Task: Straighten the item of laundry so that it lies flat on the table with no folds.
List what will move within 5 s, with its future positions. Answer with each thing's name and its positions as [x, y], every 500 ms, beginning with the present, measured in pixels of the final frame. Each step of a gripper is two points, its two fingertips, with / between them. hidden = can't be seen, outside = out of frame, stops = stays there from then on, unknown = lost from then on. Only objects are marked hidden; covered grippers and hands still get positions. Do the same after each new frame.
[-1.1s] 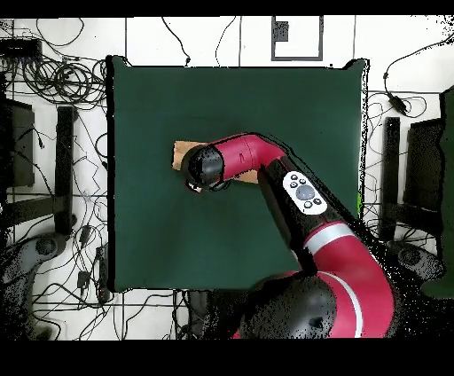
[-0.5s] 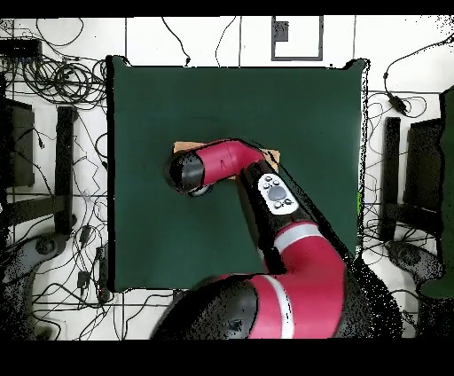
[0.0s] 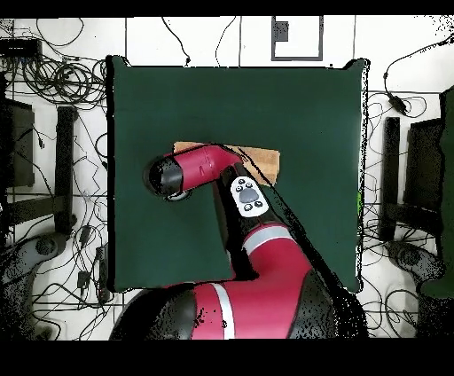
gripper: [179, 176]/[179, 176] [190, 171]/[190, 171] [192, 170]/[192, 170] [171, 188]/[171, 188] [165, 204]/[165, 204] [162, 206]/[177, 204] [164, 207]/[178, 205] [166, 214]/[179, 210] [169, 221]/[180, 213] [168, 220]/[175, 209] [162, 225]/[164, 212]

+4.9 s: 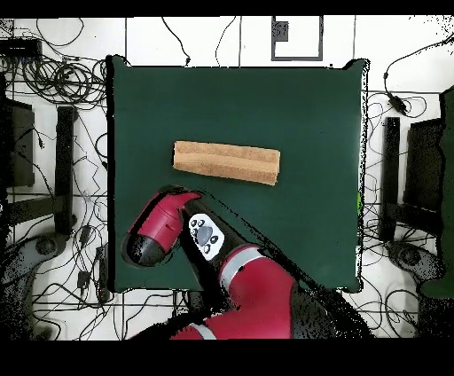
gripper: [164, 224]/[167, 211] [153, 230]/[154, 217] [142, 226]/[143, 213] [142, 221]/[144, 208] [148, 218]/[151, 204] [158, 216]/[161, 203] [160, 218]/[163, 205] [152, 232]/[154, 218] [141, 259]/[142, 245] [137, 274]/[142, 260] [140, 273]/[153, 266]

